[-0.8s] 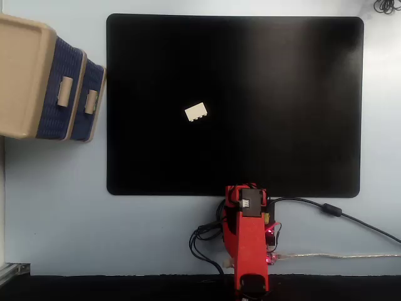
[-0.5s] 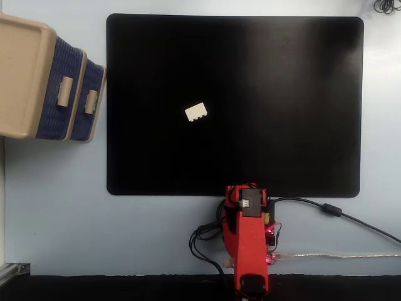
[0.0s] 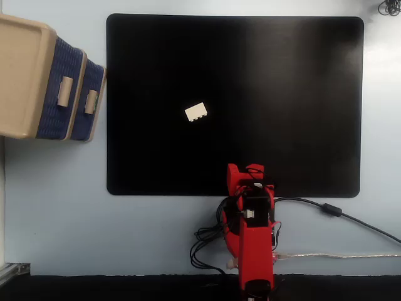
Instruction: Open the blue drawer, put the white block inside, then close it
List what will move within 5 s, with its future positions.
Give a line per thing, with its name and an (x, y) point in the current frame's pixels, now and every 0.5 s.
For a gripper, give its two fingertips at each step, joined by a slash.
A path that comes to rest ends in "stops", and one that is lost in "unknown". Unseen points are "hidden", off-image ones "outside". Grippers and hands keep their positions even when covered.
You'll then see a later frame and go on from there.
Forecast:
blue drawer with beige handle: (68, 95) (68, 95) (68, 95) (68, 95) (68, 95) (68, 95) (88, 100) (102, 103) stops
gripper: (252, 172)/(236, 170) (168, 153)/(157, 153) (129, 120)/(120, 119) (110, 107)/(101, 105) (96, 105)/(88, 105) (88, 107)/(83, 107) (108, 108)/(106, 107) (141, 127)/(141, 126) (199, 131)/(188, 120) (209, 118)/(201, 105) (203, 120)/(196, 107)

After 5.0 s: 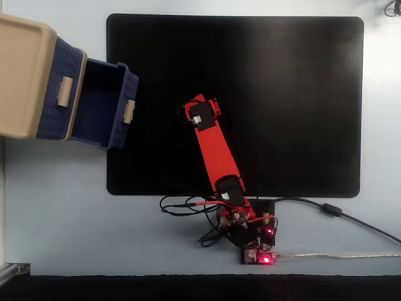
white block: hidden hidden (100, 98) (92, 95) (105, 91) (117, 90) hidden hidden hidden hidden hidden
blue drawer with beige handle: (103, 103) (103, 103) (103, 103) (103, 103) (103, 103) (103, 103) (86, 99) (72, 96) (68, 95) stops
gripper: (203, 120)/(196, 107) (197, 118)/(194, 112) (154, 104)/(147, 97) (89, 98)/(79, 92) (110, 102)/(93, 90) (155, 107)/(138, 103) (135, 114)/(117, 112) (106, 102)/(89, 98) (218, 101)/(198, 98) (249, 167)/(232, 167) (249, 199)/(233, 197)

